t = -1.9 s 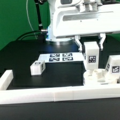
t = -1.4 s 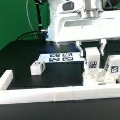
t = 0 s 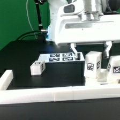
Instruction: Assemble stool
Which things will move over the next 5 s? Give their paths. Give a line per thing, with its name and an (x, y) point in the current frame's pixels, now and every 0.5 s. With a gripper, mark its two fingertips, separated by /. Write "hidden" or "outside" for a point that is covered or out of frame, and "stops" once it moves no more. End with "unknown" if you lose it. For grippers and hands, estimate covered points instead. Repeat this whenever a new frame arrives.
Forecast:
white tagged stool leg: (93, 65) (93, 65) (93, 65) (93, 65) (93, 65) (93, 65) (93, 65) (93, 65) (94, 65) (98, 64) (103, 64)
white tagged stool leg: (115, 68) (115, 68) (115, 68) (115, 68) (115, 68) (115, 68) (115, 68) (115, 68) (115, 68) (114, 64) (112, 61)
round white stool seat: (101, 79) (101, 79) (101, 79) (101, 79) (101, 79) (101, 79) (101, 79) (101, 79) (102, 78) (101, 77) (100, 76)
gripper: (81, 59)/(103, 58) (78, 47)/(103, 45) (78, 50)/(102, 47) (78, 44)/(102, 41) (80, 46)/(103, 44) (81, 47)/(102, 48) (82, 57)/(104, 59) (86, 58)/(100, 59) (88, 58)/(99, 59) (97, 56)/(103, 58) (105, 56)/(106, 59)

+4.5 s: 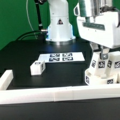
white tagged stool leg: (98, 64) (103, 64) (111, 64) (113, 64) stops
white tagged stool leg: (114, 64) (112, 61) (101, 59) (98, 60) stops
gripper: (97, 56)/(103, 58) (105, 56)/(106, 59) (113, 56)/(110, 59) (118, 52)/(115, 57) outside (114, 43)/outside (110, 45)/outside (109, 44)/outside (107, 47)/outside (109, 49)/outside (110, 57)/outside

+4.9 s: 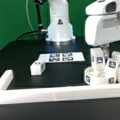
white tagged stool leg: (113, 64) (113, 64) (112, 64) (112, 64) (112, 64) (111, 63) (112, 63) (113, 62) (113, 61) (112, 61) (110, 62)
white tagged stool leg: (98, 60) (98, 60) (97, 60) (94, 61) (93, 61) (93, 61) (95, 60) (97, 57) (97, 56) (97, 56) (94, 58)
round white stool seat: (100, 76) (100, 76) (100, 76) (101, 77) (101, 77) (102, 77) (101, 76) (100, 74) (100, 73) (100, 73) (100, 75)
gripper: (111, 56)/outside (106, 59)/outside (108, 59)/(116, 56) (108, 58)/(118, 57) (106, 57)/(118, 57) (107, 56)/(117, 57) (110, 56)/(117, 58) (118, 55)/(118, 58) (119, 55)/(117, 58) (119, 55)/(115, 57) (119, 53)/(114, 56)

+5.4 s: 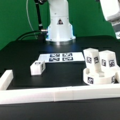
white tagged stool leg: (108, 62) (108, 62) (108, 62) (108, 62) (108, 62) (108, 62) (108, 62) (109, 62) (109, 62) (110, 62) (111, 63)
gripper: outside/(119, 39) (117, 40)/outside (107, 42)/outside (103, 43)/outside (100, 44)/outside (99, 45)/(118, 42) (102, 59)/outside (103, 62)/(119, 60) (106, 62)/(116, 60) (106, 61)/(117, 61) (107, 60)/(117, 61)

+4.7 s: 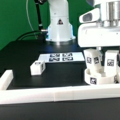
white tagged stool leg: (93, 60) (93, 60) (95, 59) (95, 58) (94, 59) stops
gripper: (106, 61)/(118, 61) (107, 60)/(116, 61) (109, 60)/(115, 61) (113, 59)/(113, 61) (111, 57)/(110, 59) (109, 42)/(109, 42) (105, 43)/(107, 42) (75, 42)/(88, 39) (66, 44)/(85, 41) (30, 49)/(50, 49) (27, 52)/(46, 51)

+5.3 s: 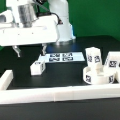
white tagged stool leg: (38, 67) (38, 67) (38, 67) (38, 67) (38, 67) (38, 67) (40, 61) (43, 52) (47, 48) (57, 40) (66, 33)
gripper: (22, 56)/(41, 55) (26, 56)/(44, 54) (24, 63)/(42, 62) (23, 65)/(41, 65) (25, 66)/(42, 65) (28, 70)/(43, 70) (31, 70)/(40, 70) (36, 56)/(46, 56) (36, 54)/(45, 55) (48, 44)/(59, 44) (59, 30)/(70, 29)

